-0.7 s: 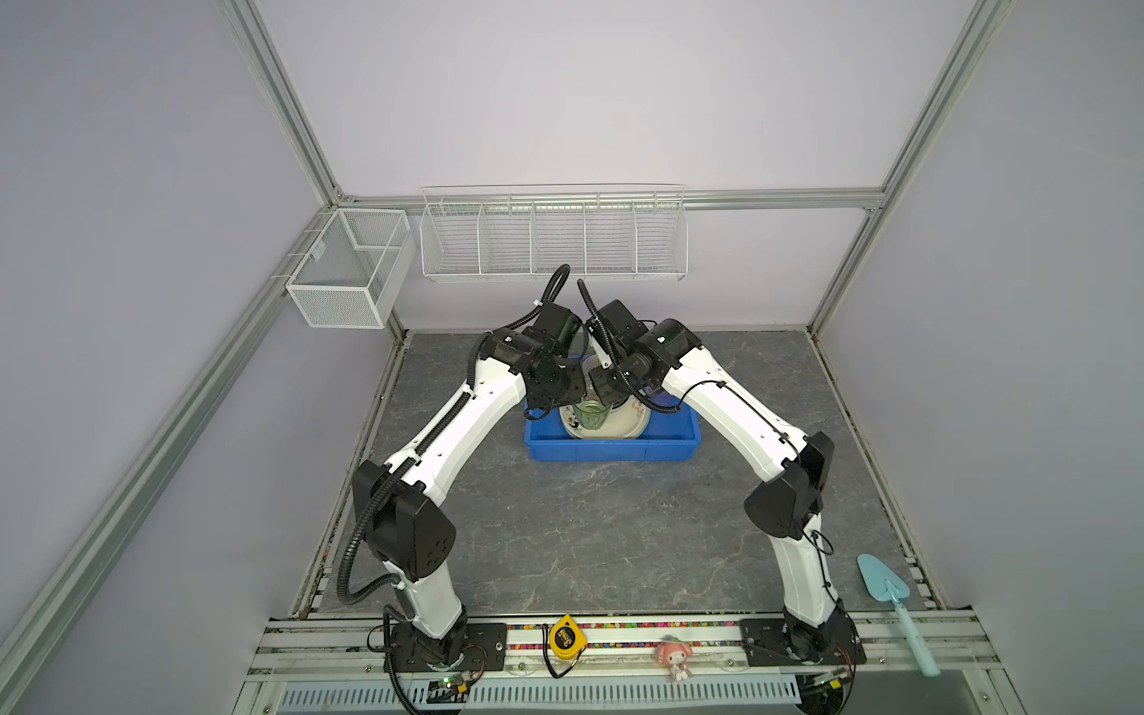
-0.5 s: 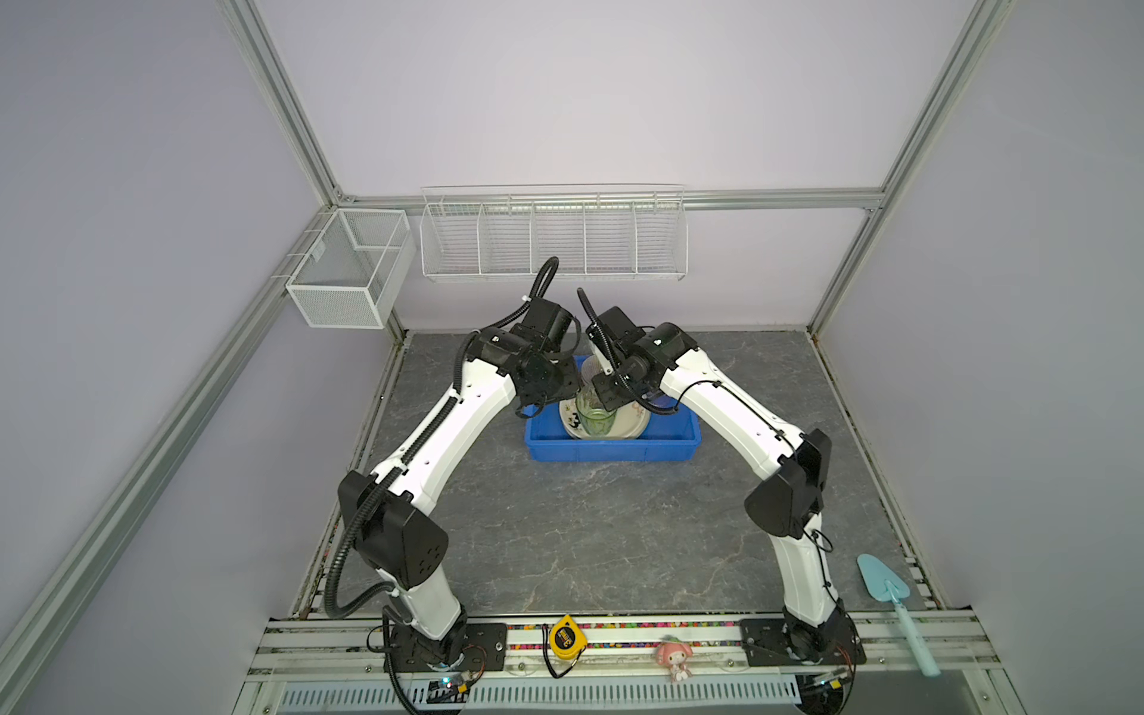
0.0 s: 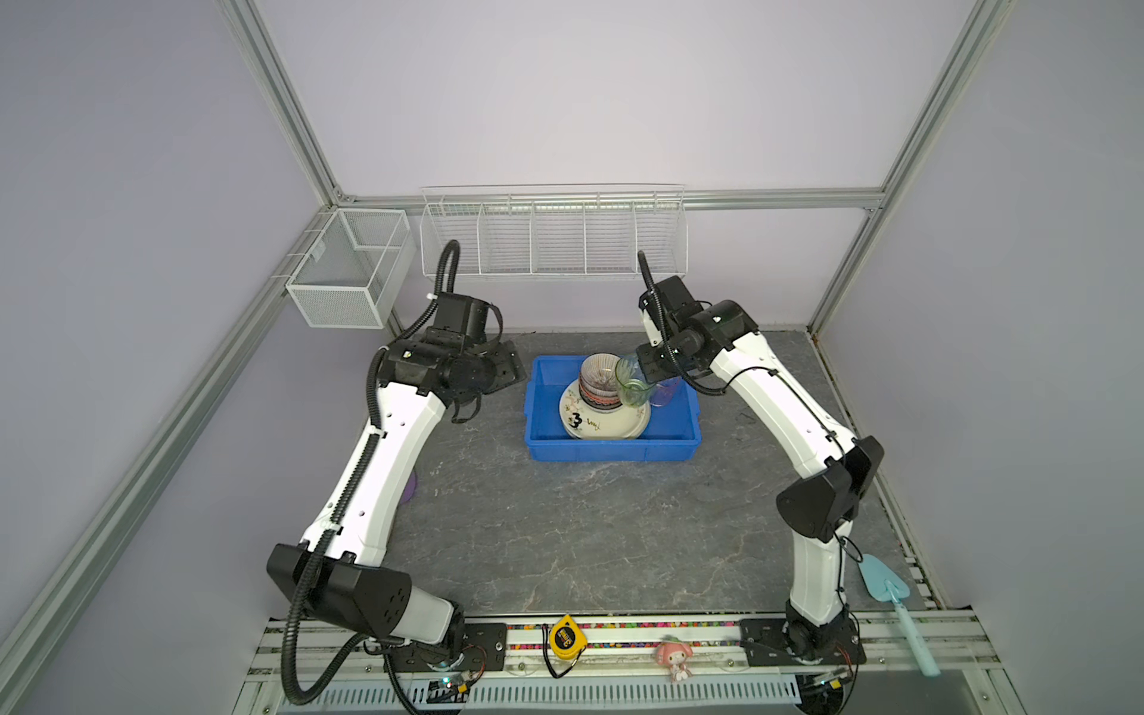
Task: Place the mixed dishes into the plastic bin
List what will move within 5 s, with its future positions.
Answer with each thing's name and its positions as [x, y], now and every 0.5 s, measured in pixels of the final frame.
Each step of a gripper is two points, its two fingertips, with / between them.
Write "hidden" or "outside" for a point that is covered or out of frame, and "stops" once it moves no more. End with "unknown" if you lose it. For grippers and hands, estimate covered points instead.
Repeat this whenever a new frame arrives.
translucent green cup: [633, 381] [657, 359] [663, 359] [660, 371] stops
robot's left gripper: [483, 384]/[522, 367] [444, 405]/[488, 379] [447, 406]/[491, 381] [452, 408]/[494, 384] [458, 404]/[499, 380] [460, 396]/[500, 373] [454, 398]/[496, 376] [443, 395]/[487, 378] [426, 404]/[474, 393] [419, 434]/[465, 422] [427, 431]/[472, 420]
robot's right gripper: [654, 365]/[655, 364] [694, 339]/[696, 339] [683, 343]/[684, 343] [683, 348]/[684, 348] [683, 353]/[684, 353] [680, 358]/[683, 357] [677, 353]/[693, 352] [689, 342]/[729, 340] [734, 386]/[775, 388] [745, 408]/[781, 412] [748, 416]/[785, 417]

